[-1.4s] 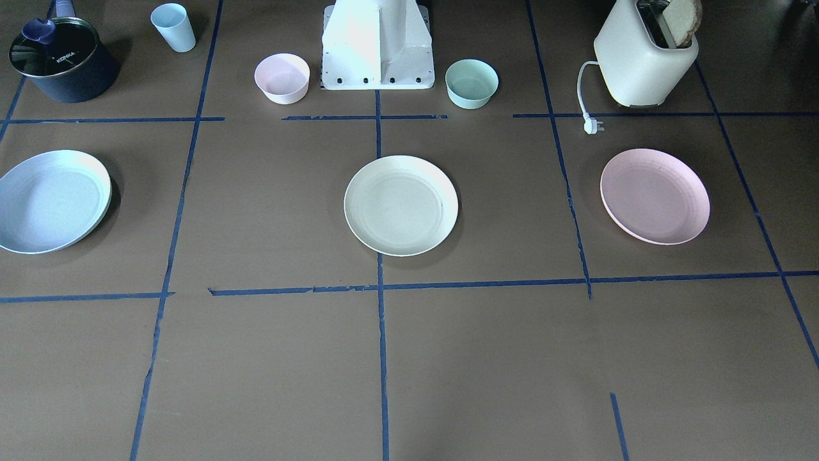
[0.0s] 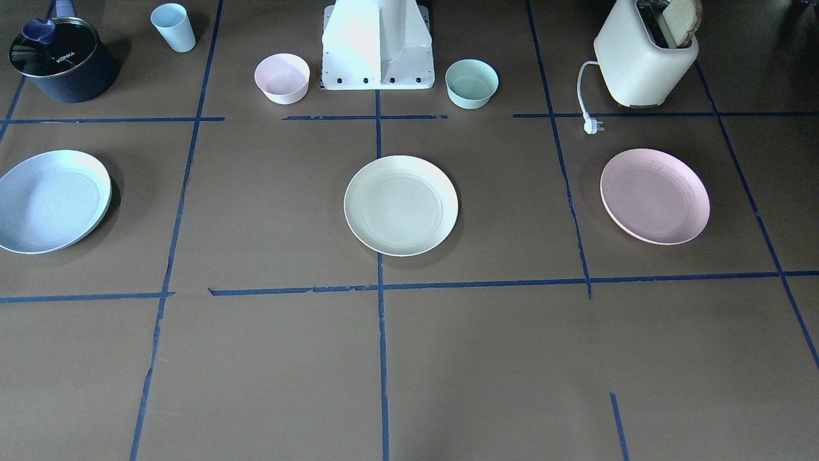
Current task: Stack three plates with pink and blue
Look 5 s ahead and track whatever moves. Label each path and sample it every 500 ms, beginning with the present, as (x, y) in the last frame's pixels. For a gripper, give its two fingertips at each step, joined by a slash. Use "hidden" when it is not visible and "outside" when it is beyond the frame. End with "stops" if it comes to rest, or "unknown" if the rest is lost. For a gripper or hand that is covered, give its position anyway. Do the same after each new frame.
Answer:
robot's left gripper: outside outside outside outside outside outside/(796, 172) (762, 179)/(726, 180) (721, 188)/(686, 192) (712, 191)/(679, 195) (698, 193)/(688, 194) (699, 183)/(697, 183)

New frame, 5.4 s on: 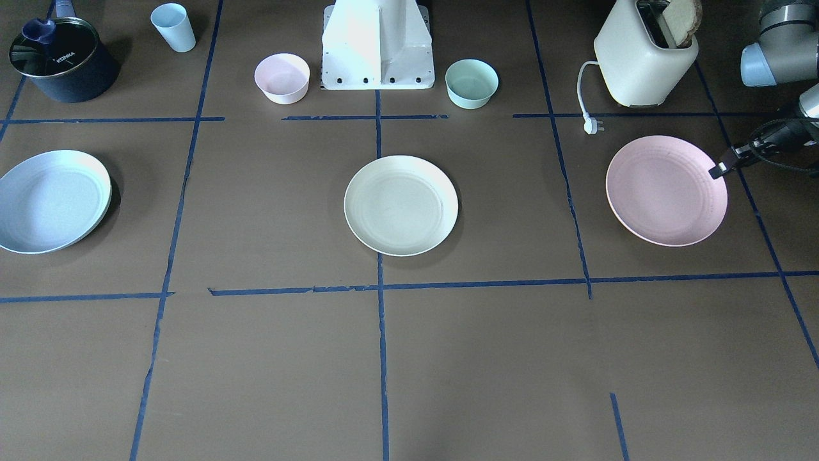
pink plate: (667, 191) (645, 207) (558, 206) (463, 203) (405, 201) stops
light blue plate: (49, 201) (49, 201) (49, 201) (49, 201) (49, 201) (49, 201) (49, 201) (49, 201) (49, 201) (54, 202) (71, 208)
robot's left gripper: (711, 178)/(709, 178) (675, 192)/(674, 192) (542, 183)/(540, 184) (462, 177)/(460, 178) (457, 178)/(450, 180) (475, 168)/(441, 176) (490, 150)/(454, 160) (502, 142)/(464, 152) (503, 142)/(466, 151) (508, 143)/(470, 153) (551, 152)/(513, 161)

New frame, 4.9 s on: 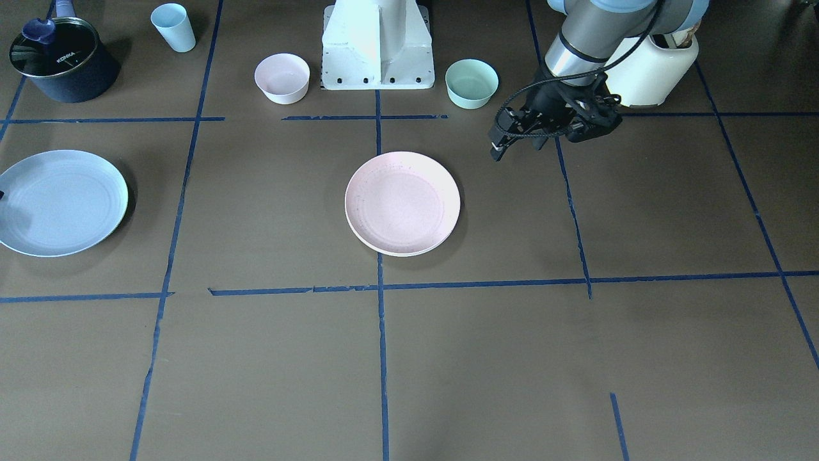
light blue plate: (59, 204) (99, 217) (147, 229) (285, 213) (342, 202) (398, 191) (400, 195) stops
robot's left gripper: (532, 149)/(495, 158) (607, 160)/(564, 165) (698, 166)/(650, 165) (744, 175)/(696, 173) (750, 178)/(701, 175) (753, 178)/(705, 177) (753, 179)/(705, 177) (759, 180)/(711, 178) outside/(787, 176) outside outside
robot's right gripper: outside (4, 208)/(2, 208) (101, 225)/(100, 226) (251, 205)/(249, 205) (330, 189)/(328, 189) (341, 186)/(338, 186) (350, 181)/(340, 182) (350, 181)/(308, 184) (246, 210)/(193, 216) (96, 221)/(37, 235) outside

